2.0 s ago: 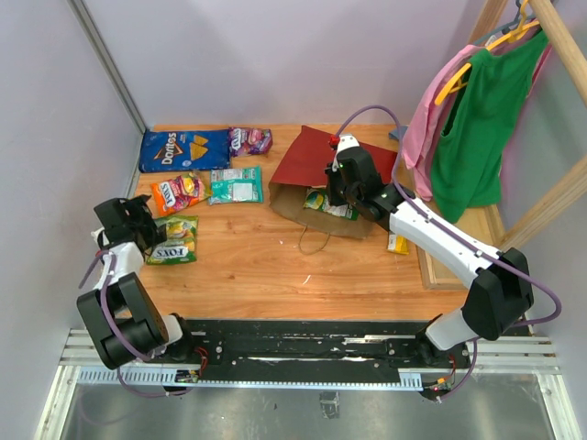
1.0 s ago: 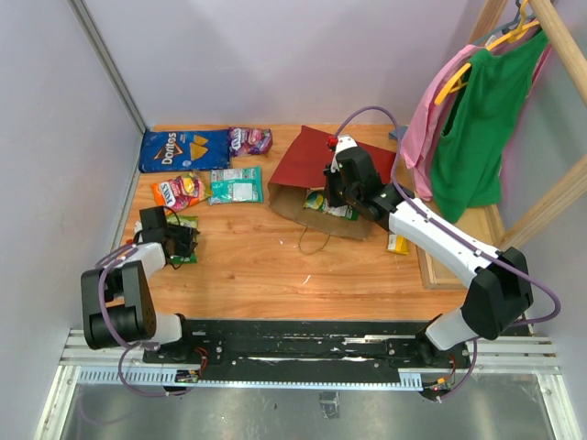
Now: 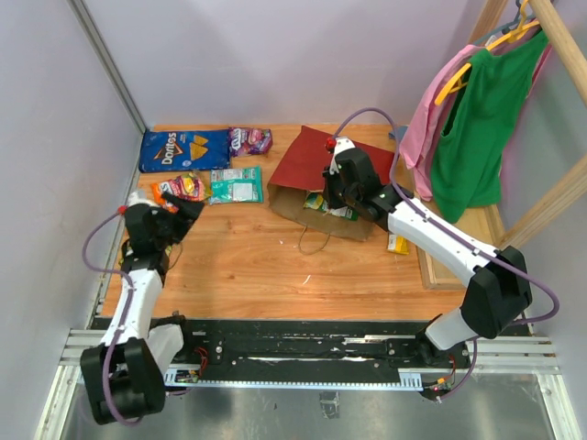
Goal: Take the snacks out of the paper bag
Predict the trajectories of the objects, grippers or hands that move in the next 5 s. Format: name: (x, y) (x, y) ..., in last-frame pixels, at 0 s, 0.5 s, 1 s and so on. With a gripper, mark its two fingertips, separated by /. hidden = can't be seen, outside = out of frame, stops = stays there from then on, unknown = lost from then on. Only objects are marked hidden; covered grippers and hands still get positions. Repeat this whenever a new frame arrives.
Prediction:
red paper bag: (330, 184) (330, 184) (332, 183) (333, 182) (335, 180) (339, 176) (338, 176) (340, 176) (344, 187) stops
green Fox's candy packet: (331, 203) (331, 203) (333, 203) (334, 202) (336, 201) (339, 199) (333, 199) (324, 196) (310, 185) (276, 227) (197, 247)
purple Fox's candy packet: hidden hidden hidden hidden hidden hidden hidden (345, 184) (351, 195) stops
robot's left gripper: (191, 221)/(204, 203) (287, 237)/(306, 231) (316, 218)/(327, 209) (315, 218)/(324, 207) (323, 215)/(332, 201) (324, 208)/(334, 192) (324, 196)/(324, 196) (315, 188)/(315, 188) (305, 175)/(305, 175) (266, 218)/(266, 218) (193, 240)/(193, 240)
robot's right gripper: (325, 194)/(325, 194) (325, 195)/(325, 195) (329, 192)/(330, 192) (331, 193)/(331, 193) (336, 193)/(336, 193) (339, 190)/(340, 190) (343, 190)/(344, 189) (344, 189)/(344, 188) (341, 185)/(342, 185) stops

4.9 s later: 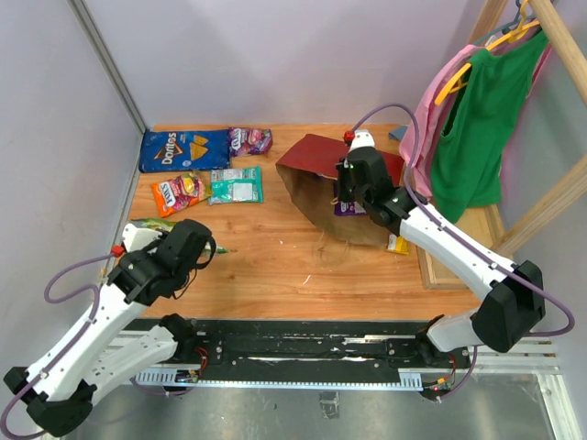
green Fox's candy packet: (198, 246) (187, 258) (191, 257) (196, 261) (200, 258) (205, 253) (206, 250) (204, 242) stops
robot's left gripper: (193, 241)/(193, 241) (173, 254)/(173, 254) (178, 250)/(178, 250) (184, 262)/(184, 262) (186, 247)/(186, 247) (186, 231)/(198, 206) (196, 257)/(212, 234) (196, 249)/(213, 226) (186, 244)/(206, 223) (232, 233)/(251, 226) (265, 200)/(286, 203)

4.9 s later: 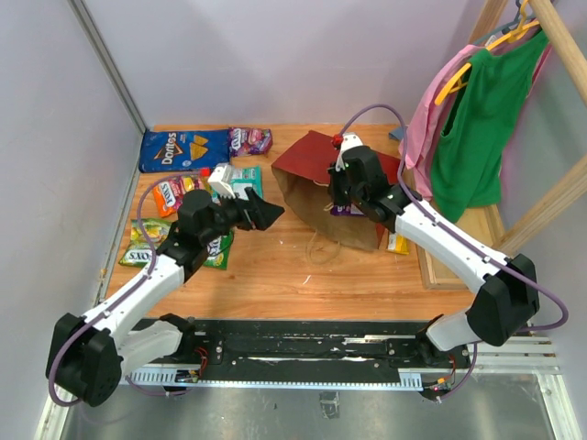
red paper bag: (336, 189) (335, 193) (335, 193) (335, 193) (336, 193) (343, 193) (350, 194) (352, 194) (354, 182) (358, 173) (360, 174)
purple Fox's candy packet: (349, 197) (348, 197) (348, 197) hidden hidden (352, 198) (357, 199) (359, 197) (362, 185) (364, 178) (365, 179)
robot's left gripper: (262, 206)/(283, 208) (266, 180)/(290, 188) (284, 198)/(307, 213) (297, 213)/(322, 233) (331, 231)/(335, 235) (351, 209)/(351, 209) (365, 198)/(365, 198) (375, 187)/(375, 187) (374, 177)/(374, 177) (380, 171)/(380, 171) (387, 175)/(387, 175)
robot's right gripper: (330, 189)/(330, 189) (325, 191)/(327, 190) (346, 191)/(367, 182) (356, 193)/(382, 185) (360, 197)/(387, 189) (371, 223)/(394, 219) (365, 240)/(384, 238) (376, 224)/(389, 227) (366, 193)/(379, 196) (368, 187)/(383, 192) (377, 208)/(385, 220)

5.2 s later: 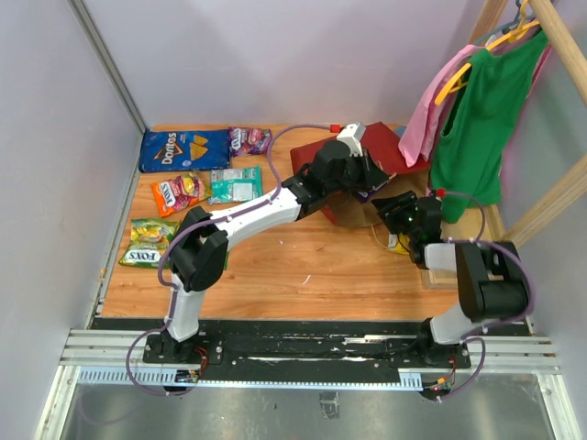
red paper bag: (360, 174) (360, 175) (353, 171) (345, 170) stops
purple Fox's candy packet: (365, 179) (365, 181) (360, 181) hidden (359, 193) (381, 221) (385, 253) (352, 247) (319, 242) (294, 242) (262, 249)
robot's left gripper: (388, 176)/(388, 176) (388, 180)/(388, 180) (390, 181)/(390, 181) (390, 186)/(392, 186) (362, 173)/(385, 172) (338, 167)/(359, 175) (254, 178)/(279, 178) (214, 186)/(240, 179) (214, 190)/(239, 182) (215, 195)/(239, 186) (207, 196)/(232, 186)
robot's right gripper: (373, 201)/(378, 212) (369, 197)/(372, 207) (370, 181)/(373, 191) (361, 178)/(361, 179) (367, 187)/(367, 188) (387, 213)/(387, 213) (400, 245)/(401, 245) (401, 222)/(401, 222) (320, 227)/(321, 227) (300, 233)/(300, 232) (260, 244)/(261, 243)

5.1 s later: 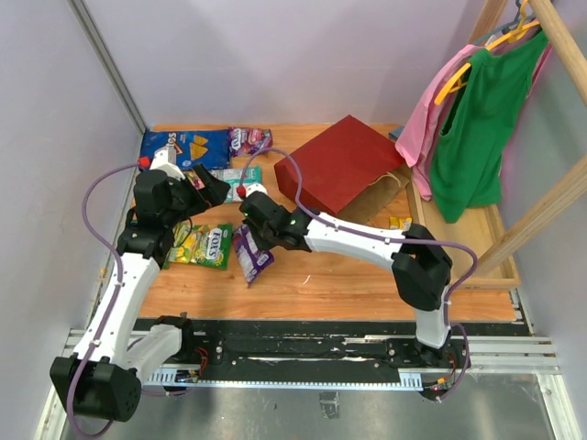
purple Fox's candy packet: (252, 252) (284, 238) (277, 238) (269, 247) (266, 247) (264, 243) (258, 247) (256, 251) stops
robot's left gripper: (202, 194)/(228, 184) (199, 194)/(225, 184) (195, 195)/(222, 184) (195, 197)/(222, 186) (196, 197)/(223, 187) (197, 196)/(223, 187) (198, 197)/(224, 187) (199, 197)/(226, 188) (235, 197)/(263, 195) (331, 185)/(360, 202) (387, 172)/(406, 201)
robot's right gripper: (259, 241)/(260, 240) (272, 223)/(273, 223) (256, 240)/(256, 240) (239, 256)/(256, 244) (272, 235)/(285, 230) (275, 244)/(277, 243) (269, 254)/(271, 254) (259, 259)/(270, 257) (319, 245)/(349, 234) (398, 235)/(427, 250) (385, 244)/(410, 258)

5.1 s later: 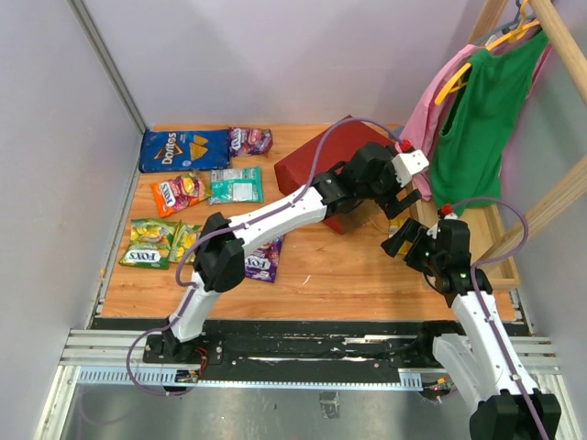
red paper bag: (343, 173) (343, 173) (343, 173) (343, 174) (344, 176) (346, 181) (348, 185) (344, 184) (338, 185) (328, 184) (323, 184)
robot's left gripper: (393, 176)/(410, 205) (394, 187)/(394, 187) (362, 153)/(382, 176) (378, 168)/(393, 198) (386, 179)/(386, 179) (371, 170)/(371, 170) (368, 166)/(368, 166) (363, 170)/(363, 170) (370, 178)/(370, 178) (370, 188)/(370, 188) (358, 186)/(358, 186)
robot's right gripper: (384, 244)/(409, 257) (382, 243)/(407, 255) (372, 235)/(392, 248) (370, 234)/(390, 247) (369, 234)/(389, 247) (364, 211)/(374, 228) (335, 191)/(338, 207) (330, 189)/(333, 204) (323, 178)/(328, 194) (308, 178)/(313, 191) (305, 187)/(305, 187)

